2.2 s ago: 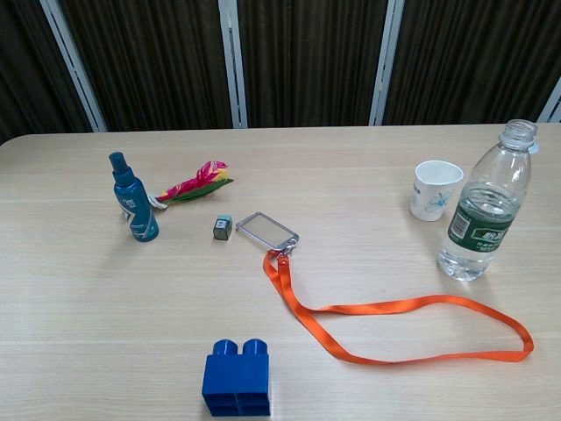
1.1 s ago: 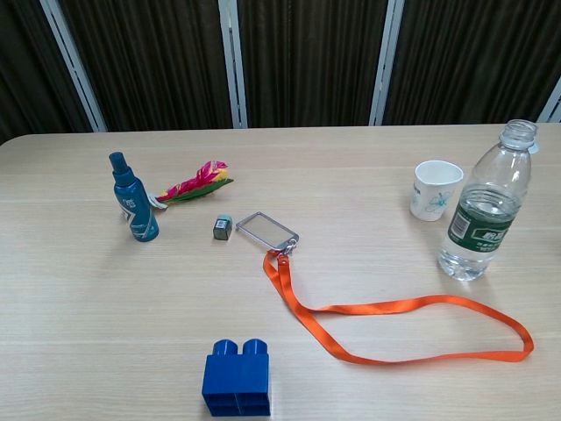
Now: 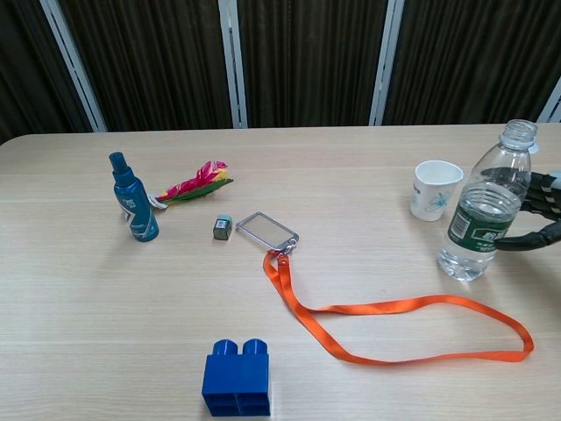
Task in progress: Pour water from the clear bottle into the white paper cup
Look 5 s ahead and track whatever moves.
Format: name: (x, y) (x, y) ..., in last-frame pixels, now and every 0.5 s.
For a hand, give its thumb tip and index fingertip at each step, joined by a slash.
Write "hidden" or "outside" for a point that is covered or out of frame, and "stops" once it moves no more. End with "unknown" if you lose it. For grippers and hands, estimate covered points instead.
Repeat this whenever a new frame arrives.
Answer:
clear water bottle with green label: (486, 209) (486, 209) (485, 208) (486, 206) (489, 203) (497, 188) (521, 145) (536, 137) (535, 151) (530, 152) (529, 150)
black five-fingered robot hand: (494, 244)/(481, 173) (473, 233)/(467, 164) (463, 227)/(456, 166) (459, 223)/(450, 175) (462, 217)/(455, 184) (469, 200)/(464, 178) (493, 164)/(491, 144) (512, 159)/(515, 137) (514, 175)/(518, 142) stops

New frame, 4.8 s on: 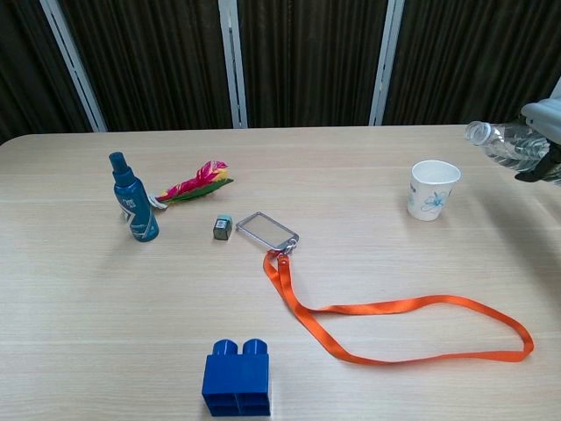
clear water bottle with green label: (528, 152) (531, 147) (533, 146) (536, 146) (537, 145) (536, 144) (534, 143) (533, 142) (530, 132) (528, 118) (529, 125)
black five-fingered robot hand: (515, 176)/(514, 140) (523, 172)/(521, 137) (528, 169)/(522, 134) (534, 169)/(526, 134) (537, 167)/(527, 132) (536, 165)/(526, 131) (536, 163)/(524, 130) (534, 163)/(523, 129) (523, 155)/(518, 121) (506, 142)/(510, 113) (497, 141)/(502, 122)

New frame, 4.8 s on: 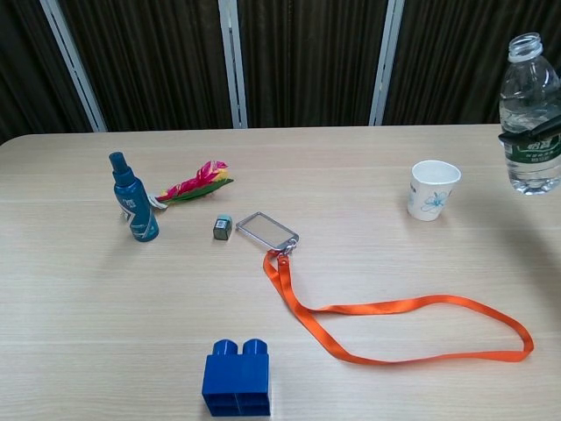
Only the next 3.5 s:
clear water bottle with green label: (531, 119) (526, 134) (523, 149) (521, 162) (518, 171) (519, 173) (522, 175) (523, 176)
black five-fingered robot hand: (499, 137)/(504, 118) (493, 146)/(500, 127) (490, 158)/(498, 138) (488, 168)/(496, 143) (485, 175)/(495, 134) (486, 182)/(505, 132) (501, 192)/(515, 127) outside

